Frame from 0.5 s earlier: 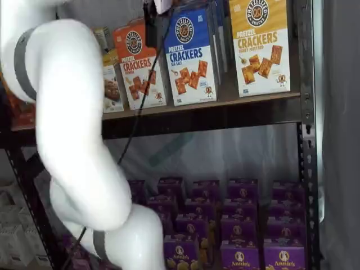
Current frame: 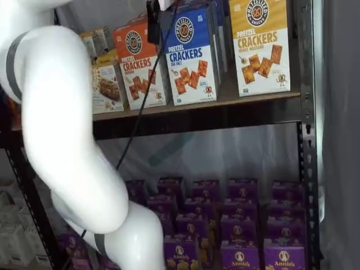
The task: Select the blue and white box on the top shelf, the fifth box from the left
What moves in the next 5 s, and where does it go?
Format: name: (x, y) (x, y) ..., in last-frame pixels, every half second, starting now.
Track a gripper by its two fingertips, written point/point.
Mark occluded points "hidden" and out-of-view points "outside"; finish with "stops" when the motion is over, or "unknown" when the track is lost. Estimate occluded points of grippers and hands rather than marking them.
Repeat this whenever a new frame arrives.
blue and white cracker box: (190, 56) (190, 56) (190, 56) (190, 56) (190, 56) (190, 56) (189, 57) (189, 58) (187, 58) (184, 59) (183, 60)
robot gripper: (152, 43)/(157, 42) (157, 33)/(161, 32) (161, 22)/(165, 22) (171, 24)/(174, 23) (176, 28)/(180, 27) (179, 34)/(183, 31) (181, 39)/(185, 35) (181, 42)/(185, 37) (178, 42)/(182, 37) (176, 41)/(180, 36) (174, 40)/(178, 36)

